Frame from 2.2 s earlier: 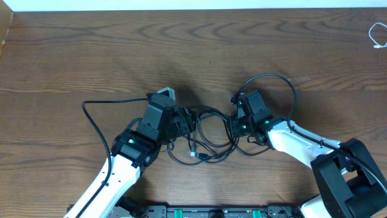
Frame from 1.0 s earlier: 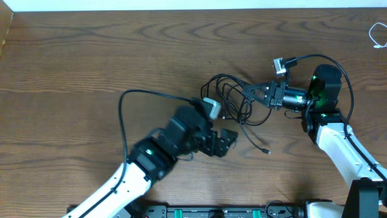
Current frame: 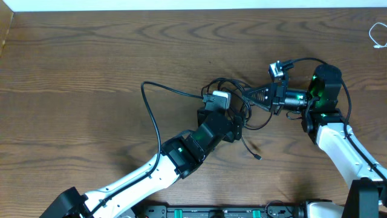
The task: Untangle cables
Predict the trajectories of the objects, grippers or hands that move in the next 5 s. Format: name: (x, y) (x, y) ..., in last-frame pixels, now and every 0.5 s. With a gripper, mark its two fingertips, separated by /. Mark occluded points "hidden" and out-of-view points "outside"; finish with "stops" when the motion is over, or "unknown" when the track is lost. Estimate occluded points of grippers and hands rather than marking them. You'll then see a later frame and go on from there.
black cable: (236, 107) (236, 108) (234, 109) (233, 124) (232, 147) (223, 151) (217, 156) (216, 157) (215, 157) (214, 150) (210, 130)
black cable: (235, 101) (233, 102) (232, 101) (236, 108) (241, 117) (237, 119) (235, 122) (234, 124) (233, 124) (231, 118) (226, 102)
robot's left gripper: (220, 108)/(244, 114) (233, 105)/(249, 109) (243, 104)/(245, 104) (230, 124)/(231, 124) (221, 123)/(224, 124) (176, 130)/(201, 127) (161, 139)/(184, 129) (158, 142)/(181, 132) (153, 146)/(179, 134) stops
robot's right gripper: (244, 95)/(244, 95) (241, 96)/(241, 96) (240, 95)/(240, 95) (264, 73)/(264, 73) (252, 100)/(256, 98) (226, 140)/(238, 142) (223, 156)/(231, 160) (210, 130)/(210, 130) (227, 156)/(235, 161) (218, 164)/(228, 170) (217, 144)/(217, 144)

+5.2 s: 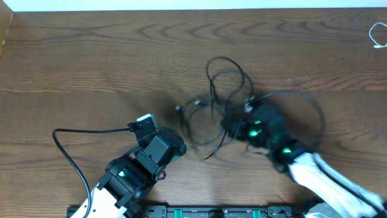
black cable: (209, 124) (224, 101) (237, 97) (247, 105) (244, 102) (245, 110) (242, 114) (240, 117) (244, 119) stops
black cable: (225, 97) (232, 83) (246, 82) (260, 86) (258, 85) (258, 89) (259, 96) (259, 102) (259, 105) stops
robot's left gripper: (157, 144)/(176, 136) (152, 146)/(180, 134) (154, 145)/(182, 133) (191, 129)/(218, 127) (217, 131)/(239, 123) (230, 133)/(231, 132) (196, 127)/(197, 127) (211, 125)/(212, 124) (216, 130)/(217, 129) (218, 127)/(218, 127) (216, 130)/(230, 117)
robot's right gripper: (223, 121)/(223, 121) (249, 102)/(249, 102) (269, 78)/(269, 78) (272, 64)/(272, 64) (271, 65)/(271, 65) (269, 67)/(269, 67) (278, 74)/(278, 74) (284, 77)/(284, 77) stops

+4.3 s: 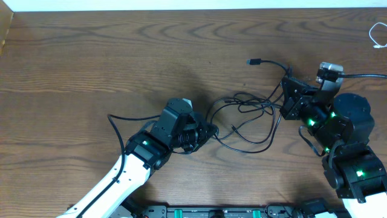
black cable: (244, 119) (245, 118) (245, 117) (246, 116) (246, 116) (246, 116) (240, 116) (228, 110) (224, 124) (223, 129) (222, 131)
black cable: (259, 105) (260, 107) (261, 109) (262, 111) (262, 111) (260, 113) (255, 110) (246, 88) (241, 106) (240, 112) (239, 113)
robot's left gripper: (217, 129)/(217, 128) (219, 126)/(226, 120) (224, 121)/(225, 121) (229, 119)/(229, 119) (229, 118)/(230, 118) (231, 114)/(232, 113) (226, 119)/(226, 119) (195, 121)/(196, 121) (179, 121)/(180, 121) (169, 123)/(179, 122) (186, 127)/(186, 126)
robot's right gripper: (285, 79)/(285, 79) (285, 79)/(285, 79) (285, 81)/(285, 81) (284, 82)/(284, 82) (284, 82)/(284, 82) (281, 85)/(281, 85) (272, 84)/(272, 84) (261, 64)/(261, 64) (306, 41)/(307, 41) (316, 62)/(324, 68) (302, 90)/(307, 95)

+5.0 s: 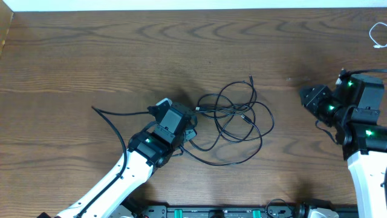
black cable: (222, 131) (222, 131) (222, 131) (222, 130) (223, 126) (214, 119) (212, 120) (212, 121) (212, 121) (211, 121) (208, 128)
black cable: (239, 113) (239, 113) (239, 113) (240, 113) (244, 112) (239, 105) (239, 108) (239, 110) (238, 110) (237, 108) (231, 112)
robot's left gripper: (186, 127)/(186, 126) (195, 122)/(198, 120) (203, 121)/(219, 111) (213, 112)/(225, 103) (220, 105)/(221, 105) (212, 95)/(213, 94) (214, 98)/(215, 97) (217, 100)/(217, 100) (217, 100)/(218, 100) (218, 101)/(218, 101) (207, 118)/(208, 117)
robot's right gripper: (302, 90)/(307, 95) (299, 101)/(304, 106) (298, 101)/(305, 106) (298, 102)/(304, 107) (295, 107)/(301, 111) (269, 121)/(276, 121) (243, 116)/(251, 114) (234, 120)/(241, 123) (238, 117)/(246, 125) (238, 114)/(242, 118) (247, 90)/(247, 90)

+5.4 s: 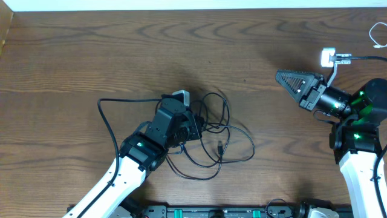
black cable: (201, 143) (203, 140) (205, 138) (209, 138) (212, 138) (220, 136) (221, 131) (222, 129) (225, 125) (229, 122) (231, 125)
black cable: (223, 128) (229, 124) (237, 128) (240, 132) (246, 136) (262, 131) (265, 110) (260, 92) (262, 77) (258, 71) (256, 74)
robot's left gripper: (202, 120)/(203, 120) (208, 115)/(209, 115) (217, 116)/(217, 116) (223, 123)/(223, 123) (230, 123)/(231, 124) (234, 138)/(235, 139) (206, 144)/(207, 144) (195, 130)/(218, 136) (197, 126)/(220, 133) (208, 106)/(230, 106) (221, 100)/(233, 87)
robot's right gripper: (276, 76)/(276, 76) (251, 108)/(255, 108) (243, 119)/(249, 119) (242, 120)/(250, 118) (236, 119)/(246, 117) (276, 107)/(276, 107) (321, 82)/(321, 82) (278, 42)/(278, 42) (271, 58)/(271, 58) (268, 52)/(268, 52) (266, 58)/(266, 58)

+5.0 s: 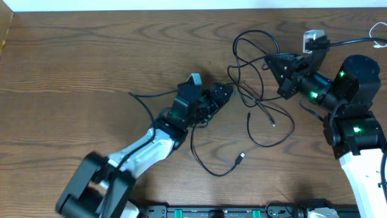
black cable: (231, 125) (230, 128) (230, 134) (230, 139) (234, 142) (224, 146) (197, 123) (167, 98) (147, 95) (150, 98) (153, 97)
black cable: (256, 74) (255, 78) (250, 84) (246, 90) (248, 89) (255, 93) (279, 98) (294, 100) (271, 116) (273, 124) (270, 124)
robot's left gripper: (221, 100)/(233, 87) (227, 99)/(235, 85) (233, 100)/(240, 86) (238, 101)/(244, 91) (244, 99)/(244, 99) (231, 115)/(232, 115) (189, 89)/(190, 89) (140, 77)/(141, 77) (112, 57)/(113, 57) (119, 61)/(119, 60) (120, 60)/(120, 59)
robot's right gripper: (266, 58)/(266, 58) (264, 62)/(264, 62) (260, 71)/(260, 71) (255, 78)/(255, 78) (255, 79)/(255, 79) (271, 72)/(271, 72) (335, 87)/(335, 87) (342, 85)/(342, 85) (330, 117)/(331, 118) (281, 97)/(302, 105) (256, 96)/(269, 103)

